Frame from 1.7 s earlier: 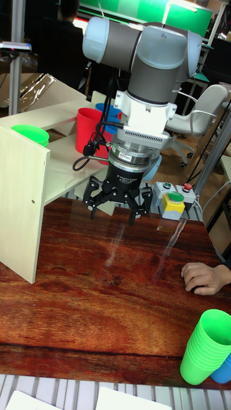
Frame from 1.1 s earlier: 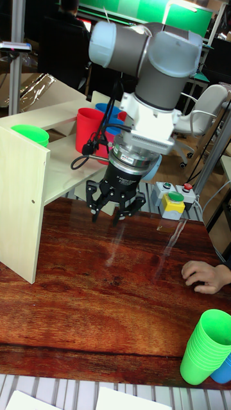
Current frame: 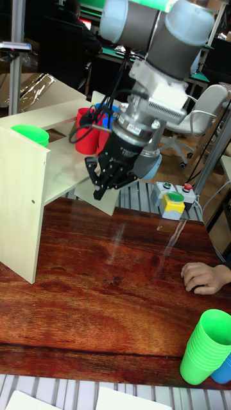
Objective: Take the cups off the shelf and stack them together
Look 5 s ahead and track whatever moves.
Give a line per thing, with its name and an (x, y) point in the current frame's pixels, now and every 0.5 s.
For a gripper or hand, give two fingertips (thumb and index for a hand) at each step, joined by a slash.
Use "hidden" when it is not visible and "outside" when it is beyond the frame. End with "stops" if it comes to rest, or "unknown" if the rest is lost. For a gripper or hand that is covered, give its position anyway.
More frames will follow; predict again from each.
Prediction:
black two-finger gripper: (96, 199)/(99, 200) (105, 196)/(108, 197) (113, 193)/(116, 194) (118, 191)/(121, 192) (119, 185)/(122, 186) (112, 166)/(114, 167) (121, 168)/(124, 169) (127, 166)/(130, 167) (122, 149)/(125, 149) (117, 131)/(119, 132) (115, 122)/(118, 123)

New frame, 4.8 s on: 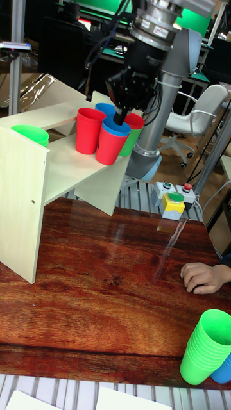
black two-finger gripper: (117, 124)/(119, 124) (113, 120)/(116, 121) (109, 117)/(112, 117) (98, 114)/(118, 119) (95, 115)/(118, 120) (92, 118)/(115, 123) (91, 119)/(114, 124) (92, 117)/(114, 122) (92, 116)/(114, 120) (92, 116)/(114, 122) (91, 119)/(112, 125)

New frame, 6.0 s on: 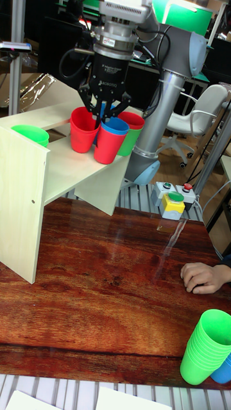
nested red cups: (84, 129) (98, 129) (113, 134) (131, 162) (145, 184) (141, 184) (141, 192) (140, 220) (141, 233) (141, 238) (143, 236)
red cup with blue cup inside: (110, 140) (126, 138) (142, 142) (156, 166) (167, 185) (162, 186) (162, 193) (160, 218) (160, 231) (160, 235) (162, 233)
black two-finger gripper: (96, 129)/(101, 129) (112, 127)/(117, 127) (129, 131)/(133, 131) (146, 158)/(150, 157) (158, 179)/(163, 178) (154, 180)/(158, 179) (155, 188)/(158, 186) (153, 214)/(157, 212) (153, 227)/(156, 225) (152, 233)/(155, 230) (154, 231)/(158, 228)

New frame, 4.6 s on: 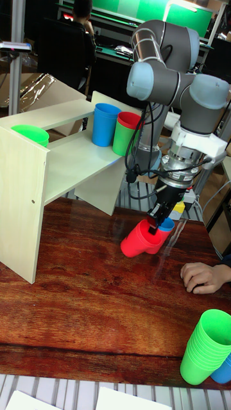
nested red cups: (141, 239) (144, 236) (148, 239) (149, 243) (148, 246) (148, 249) (149, 253) stops
red cup with blue cup inside: (160, 236) (163, 232) (166, 234) (168, 238) (167, 240) (165, 242) (163, 243) stops
black two-finger gripper: (152, 233)/(155, 231) (155, 230)/(159, 228) (158, 233)/(162, 230) (160, 237)/(163, 234) (159, 240)/(162, 238) (158, 241)/(162, 237) (157, 241)/(163, 235) (158, 238)/(164, 231) (159, 229)/(166, 223) (160, 211)/(166, 206) (157, 188)/(165, 185)
human hand: (193, 291)/(188, 291) (193, 291)/(188, 291) (199, 292)/(186, 283) (191, 284)/(175, 267) (164, 261)/(158, 249) (161, 256)/(157, 250) (160, 256)/(157, 251) (171, 264)/(167, 261) (196, 283)/(191, 283) (204, 285)/(200, 287) (201, 270)/(197, 271)

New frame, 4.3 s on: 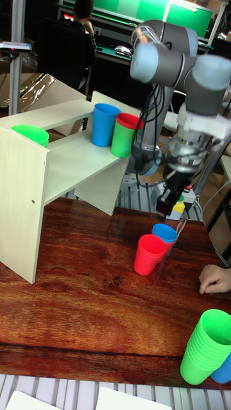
black two-finger gripper: (161, 220)/(167, 214) (158, 198)/(165, 193) (156, 175)/(164, 173) (159, 165)/(162, 165) (163, 172)/(166, 172) (163, 160)/(166, 160) (159, 140)/(165, 141) (140, 122)/(159, 126) (129, 118)/(148, 123) (118, 114)/(138, 119) (111, 112)/(130, 118)
human hand: (206, 291)/(201, 293) (202, 276)/(198, 277) (199, 262)/(195, 262) (198, 261)/(195, 262) (198, 264)/(195, 264) stops

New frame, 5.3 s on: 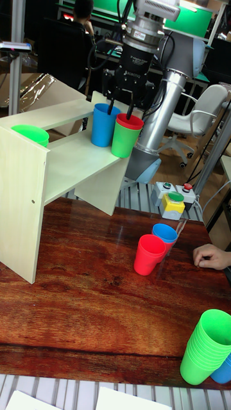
nested blue cups: (105, 125) (105, 125) (105, 124) (105, 124) (105, 124) (105, 124) (105, 124) (104, 123) (106, 122) (119, 127) (140, 149)
green cup with red cup inside: (126, 135) (126, 135) (126, 135) (126, 135) (126, 135) (126, 135) (126, 135) (126, 134) (128, 134) (141, 137) (162, 156)
black two-finger gripper: (109, 115)/(128, 120) (108, 114)/(127, 119) (108, 113)/(126, 118) (107, 113)/(126, 118) (107, 113)/(125, 118) (107, 113)/(125, 119) (110, 115)/(123, 119) (113, 117)/(122, 119) (118, 118)/(122, 119) (130, 122)/(135, 122) (151, 144)/(155, 143)
human hand: (199, 265)/(196, 265) (199, 265)/(196, 265) (199, 265)/(196, 265) (200, 265)/(196, 265) (200, 265)/(196, 265) (200, 265)/(196, 266) (200, 265)/(196, 266) (200, 265)/(196, 266) (200, 265)/(197, 265) (205, 264)/(202, 265) (214, 272)/(211, 275)

